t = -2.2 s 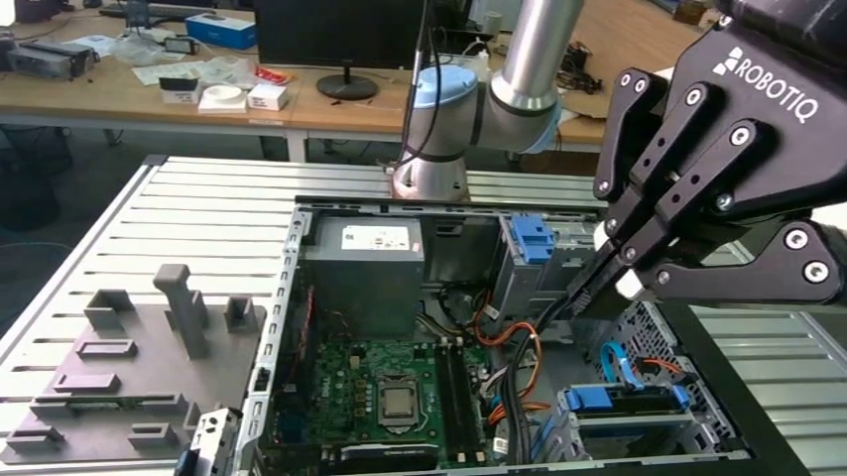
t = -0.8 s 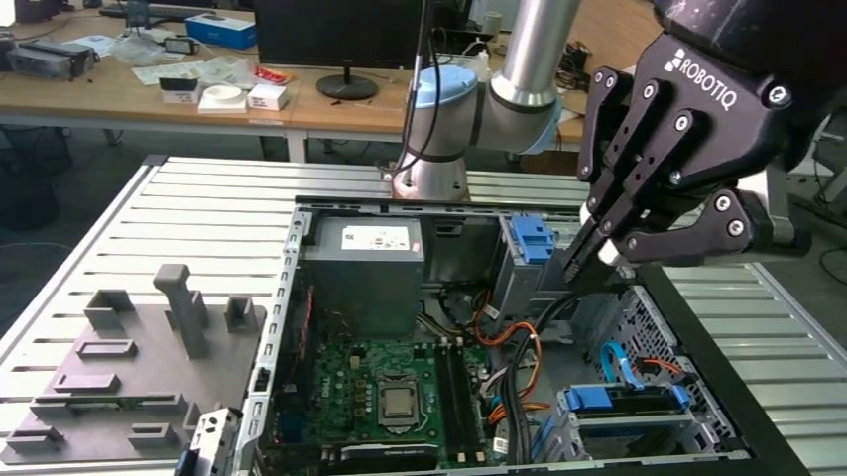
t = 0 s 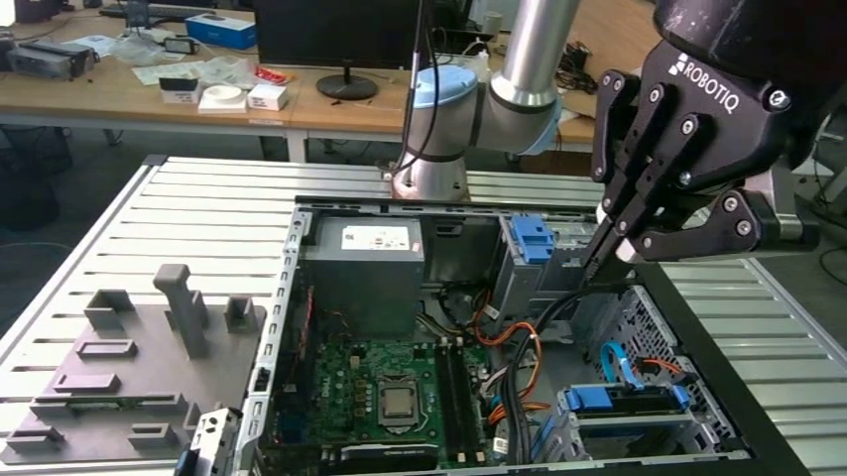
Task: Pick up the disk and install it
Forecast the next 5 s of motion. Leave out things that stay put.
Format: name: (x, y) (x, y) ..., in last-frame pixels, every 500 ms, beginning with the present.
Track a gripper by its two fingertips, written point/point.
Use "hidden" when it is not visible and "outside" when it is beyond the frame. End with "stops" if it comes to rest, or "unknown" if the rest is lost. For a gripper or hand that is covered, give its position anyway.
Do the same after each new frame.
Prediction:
orange-wired drive power connector: (664, 370) (664, 370) (664, 370) (664, 370) (664, 370) (664, 370) (670, 340) (679, 291) stops
black Robotiq gripper: (585, 279)/(593, 286) (586, 281)/(593, 288) (582, 286)/(590, 293) (587, 284)/(595, 291) (599, 281)/(607, 288) (622, 285)/(630, 292) (643, 258)/(651, 265) (662, 209)/(670, 217) (658, 212)/(666, 220) (655, 216)/(663, 223) (669, 223)/(677, 231)

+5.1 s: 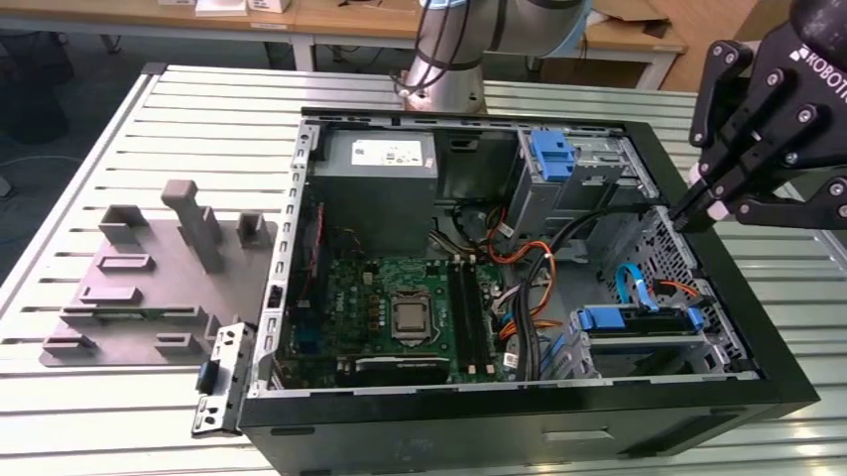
orange-wired drive power connector: (679, 291) (679, 291) (679, 291) (679, 291) (679, 291) (679, 291) (679, 291) (679, 289) (682, 282) (684, 274) (686, 270)
black Robotiq gripper: (672, 225)/(680, 233) (674, 232)/(682, 239) (675, 236)/(683, 242) (675, 237)/(683, 243) (667, 241)/(675, 248) (663, 245)/(671, 252) (660, 248)/(667, 255) (658, 248)/(665, 255) (661, 240)/(667, 247) (663, 232)/(670, 240) (664, 227)/(671, 235)

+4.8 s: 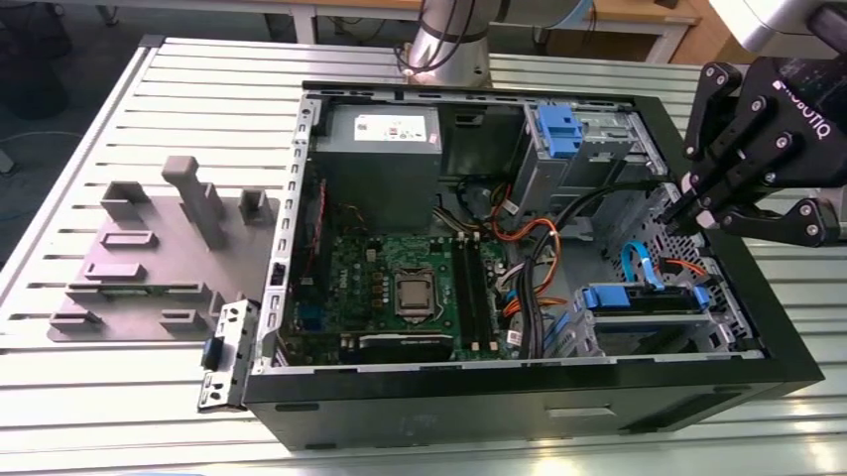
black Robotiq gripper: (664, 227)/(671, 235) (666, 228)/(673, 236) (673, 230)/(680, 238) (680, 231)/(687, 239) (686, 232)/(692, 240) (687, 233)/(694, 241) stops

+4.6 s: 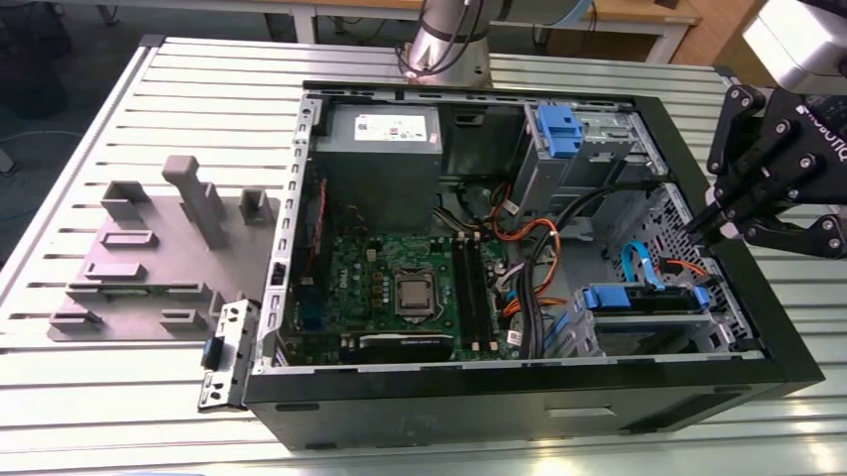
black Robotiq gripper: (688, 238)/(695, 245) (687, 239)/(694, 246) (687, 239)/(693, 246) (687, 239)/(693, 246) (689, 242)/(695, 249) (690, 244)/(697, 252) (692, 247)/(699, 255) (695, 250)/(701, 258) (698, 252)/(704, 260) (700, 255)/(707, 262) (702, 254)/(711, 267)

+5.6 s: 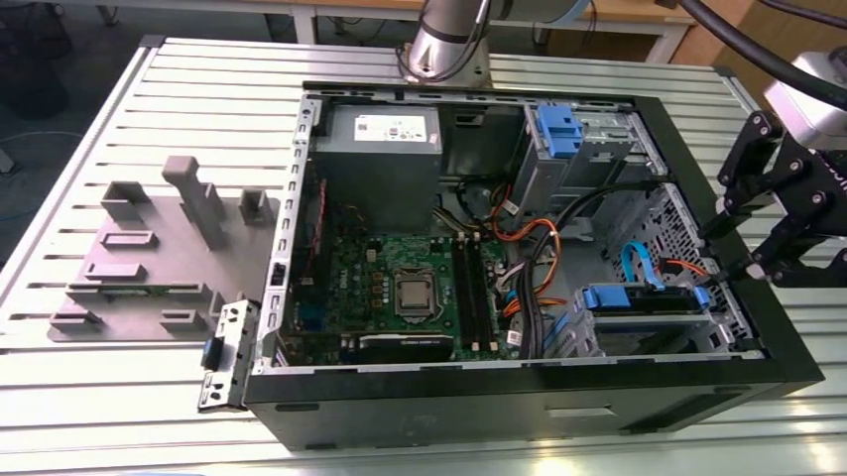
black Robotiq gripper: (696, 238)/(721, 282) (694, 241)/(718, 284) (690, 245)/(714, 287) (686, 248)/(708, 290) (682, 252)/(704, 294) (680, 255)/(701, 296) (678, 258)/(699, 296) (679, 265)/(692, 288) (681, 273)/(688, 283) stops

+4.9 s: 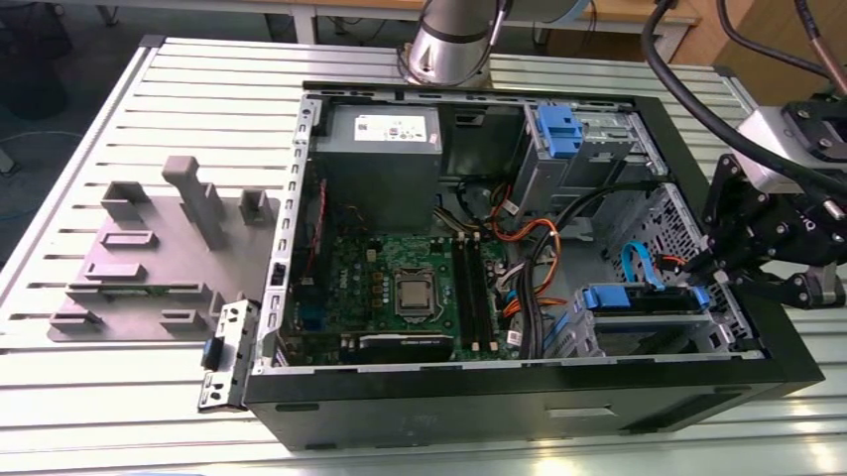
black Robotiq gripper: (682, 275)/(687, 282) (684, 274)/(689, 281) (687, 274)/(692, 280) (677, 276)/(683, 282) (672, 278)/(677, 285) (668, 282)/(674, 288) (668, 287)/(673, 294) stops

